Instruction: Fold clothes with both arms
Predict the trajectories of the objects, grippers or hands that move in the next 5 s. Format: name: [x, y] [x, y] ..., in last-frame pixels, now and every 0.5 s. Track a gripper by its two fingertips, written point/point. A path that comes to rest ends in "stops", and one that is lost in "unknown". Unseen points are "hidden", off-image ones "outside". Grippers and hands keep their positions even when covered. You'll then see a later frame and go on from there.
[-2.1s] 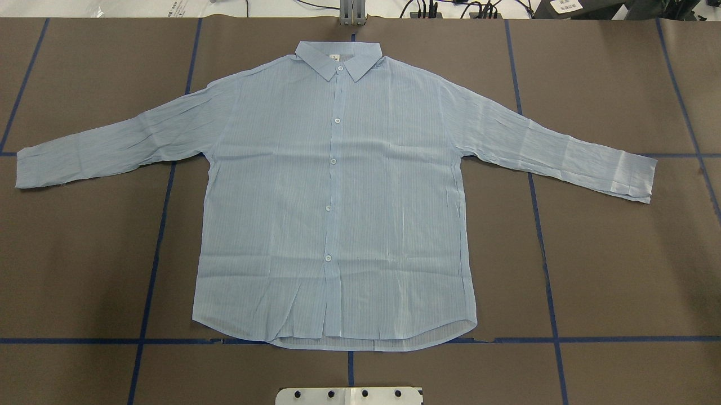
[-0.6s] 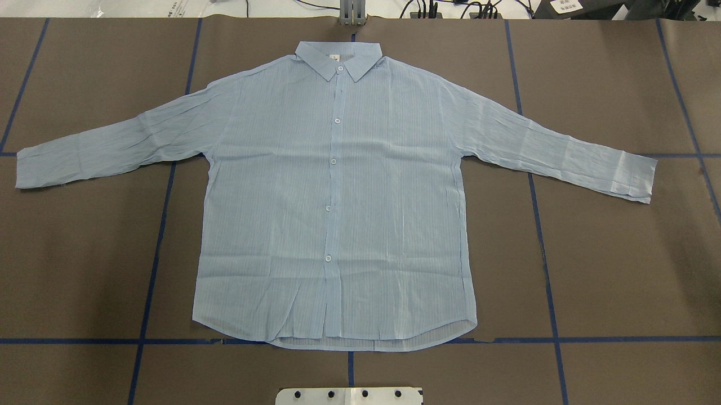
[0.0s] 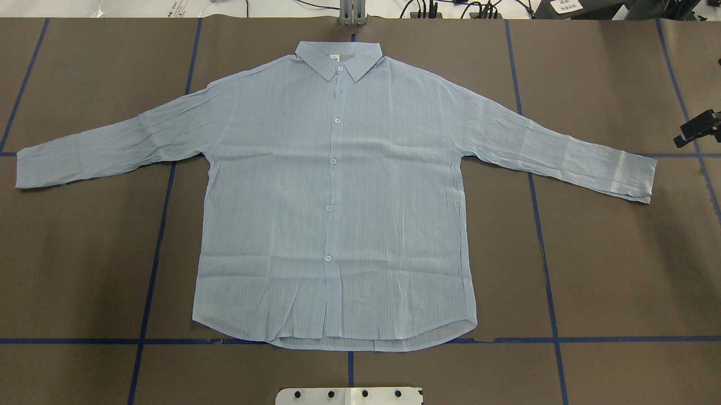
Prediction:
robot's right gripper: [680, 145]/[717, 140] [646, 145]/[682, 138] [647, 152]/[681, 146] [646, 153]/[679, 146] [646, 153]/[679, 149] [641, 161]/[673, 156] [645, 166]/[666, 163] [649, 161]/[649, 161] [637, 154]/[637, 154] [556, 139]/[556, 139] [446, 109]/[446, 109]

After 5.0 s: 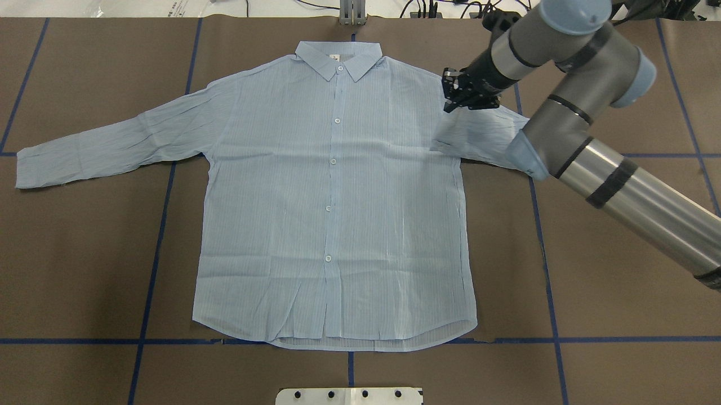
robot's left gripper: outside outside outside outside outside outside outside outside/[15, 155] [1, 177]/[32, 169] outside/[29, 175] [2, 186]/[30, 178]
robot's right gripper: [445, 109]/[445, 109] [342, 86]/[342, 86] [281, 94]/[281, 94] [271, 101]/[271, 101] [253, 88]/[283, 101] [267, 87]/[309, 107] [333, 104]/[373, 124] [358, 108]/[398, 127] [361, 109]/[401, 129] [363, 110]/[403, 130] [367, 112]/[407, 131]

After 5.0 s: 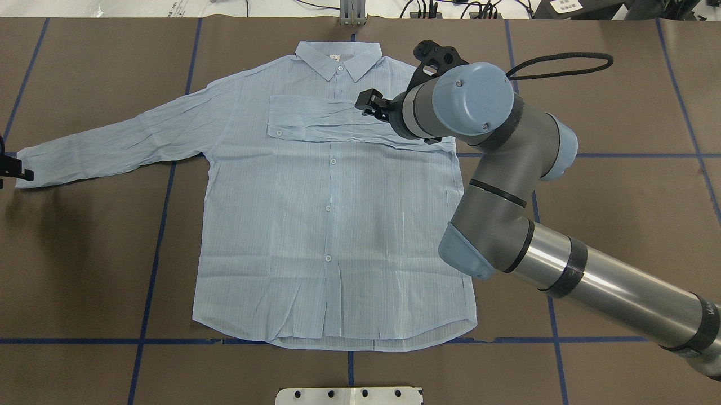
light blue button-up shirt: [312, 196] [312, 196] [312, 196] [312, 196] [316, 196] [326, 198] [335, 201] stops
robot's left gripper: [2, 186]/[31, 179] [7, 191]/[32, 185] [13, 191]/[23, 189] [22, 185]/[23, 185] [55, 147]/[55, 147] [172, 110]/[172, 110] [318, 98]/[318, 98] [382, 110]/[382, 110] [397, 128]/[398, 128] [391, 135]/[418, 120] [341, 160]/[379, 142]
robot's right gripper: [367, 112]/[407, 132] [369, 113]/[408, 132] [369, 113]/[408, 132] [369, 112]/[409, 132] [388, 111]/[428, 132] [428, 109]/[466, 130] [465, 108]/[503, 128] [483, 110]/[523, 127] [493, 110]/[532, 127] [489, 115]/[528, 132] [440, 186]/[481, 200]

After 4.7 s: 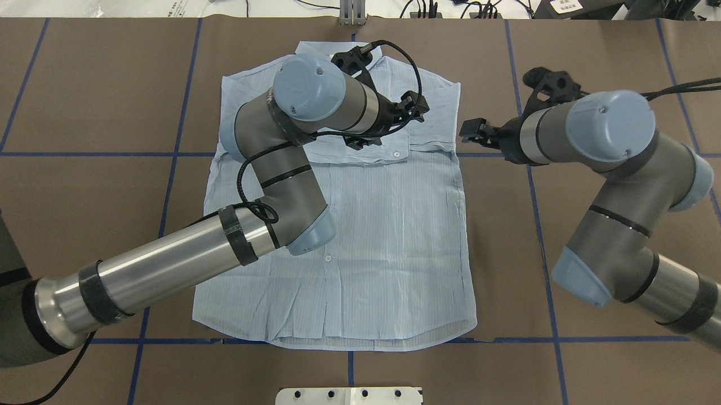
robot's left gripper: [379, 140]/[417, 120] [303, 180]/[341, 167] [254, 186]/[291, 178] [243, 187]/[280, 180] [241, 186]/[278, 178] [240, 186]/[277, 179] [242, 187]/[279, 178] [242, 188]/[279, 178] [237, 188]/[274, 177] [192, 226]/[230, 215] [184, 274]/[221, 264]
robot's right gripper: [466, 139]/[506, 155] [431, 226]/[473, 241] [440, 281]/[482, 298] [448, 299]/[488, 316] [452, 302]/[489, 318] [460, 307]/[478, 315] [459, 311]/[477, 319] [462, 314]/[473, 319] [469, 318]/[470, 318] stops

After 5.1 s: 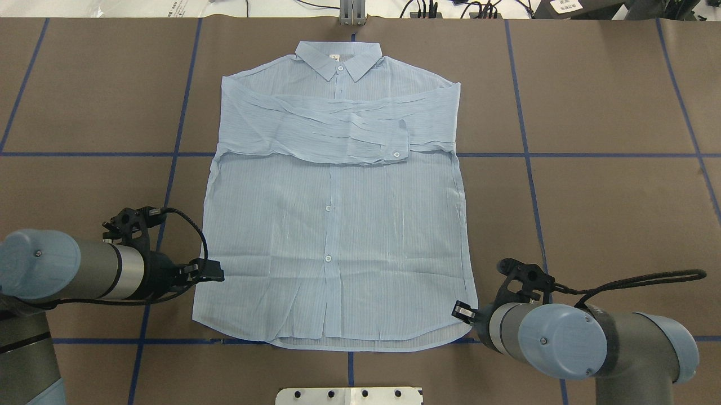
light blue button-up shirt: [336, 201] [336, 201] [336, 201] [336, 201] [336, 201] [336, 201] [336, 201] [340, 212] [344, 223] [346, 222] [345, 190]
robot's left gripper: [185, 285]/[222, 275] [184, 310]/[219, 302] [186, 313]/[213, 307] [185, 316]/[208, 310] [190, 321]/[206, 317] [193, 322]/[203, 319] [194, 324]/[194, 324] [192, 333]/[192, 333] [201, 353]/[201, 353] [214, 326]/[214, 325] [204, 237]/[204, 237]
robot's right gripper: [472, 319]/[473, 319] [472, 319]/[472, 319] [472, 319]/[472, 319] [472, 319]/[472, 319] [472, 319]/[472, 319] [472, 318]/[472, 318] [472, 318]/[472, 318] [482, 334]/[482, 334] [499, 350]/[499, 350] [493, 317]/[493, 317] [501, 249]/[501, 249]

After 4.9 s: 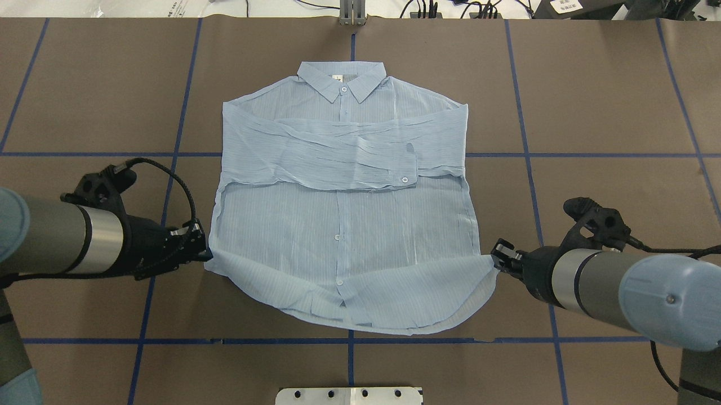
light blue button-up shirt: [346, 201] [344, 166] [344, 162] [343, 153] [341, 147] stops
robot's left gripper: [210, 257]/[210, 257] [177, 193]/[178, 193] [197, 151]/[198, 151] [207, 118]/[207, 118] [209, 99]/[210, 98] [217, 91]/[217, 91] [218, 95]/[219, 94] [218, 96]/[226, 91] [216, 85]/[228, 76] [210, 81]/[223, 73] [207, 82]/[220, 74]
robot's right gripper: [498, 266]/[499, 266] [513, 209]/[513, 209] [491, 170]/[491, 170] [474, 137]/[474, 137] [466, 110]/[466, 110] [461, 104]/[461, 104] [462, 103]/[462, 103] [461, 101]/[463, 102] [451, 94]/[466, 109] [464, 143]/[484, 161] [454, 179]/[476, 198]

